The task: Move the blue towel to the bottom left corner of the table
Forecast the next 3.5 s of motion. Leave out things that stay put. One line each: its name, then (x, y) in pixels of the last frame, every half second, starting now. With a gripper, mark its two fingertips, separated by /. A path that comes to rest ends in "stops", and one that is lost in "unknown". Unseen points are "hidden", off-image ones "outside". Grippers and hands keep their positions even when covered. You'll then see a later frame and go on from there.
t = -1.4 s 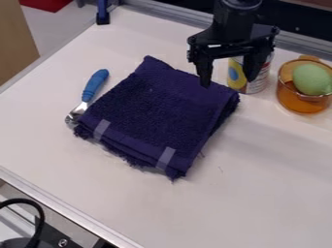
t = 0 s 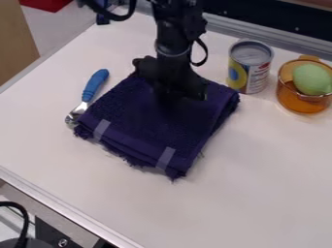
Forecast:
dark blue folded towel: (158, 117) (164, 119) (169, 120) (189, 136) (218, 161) (232, 172) (235, 174) (239, 176)
black robot gripper: (162, 109)/(171, 111) (168, 114)/(177, 116) (174, 119)/(183, 121) (195, 135)/(204, 138) (227, 160)/(236, 163) (237, 159)/(252, 162) (233, 140)/(258, 145) (230, 121)/(264, 129)

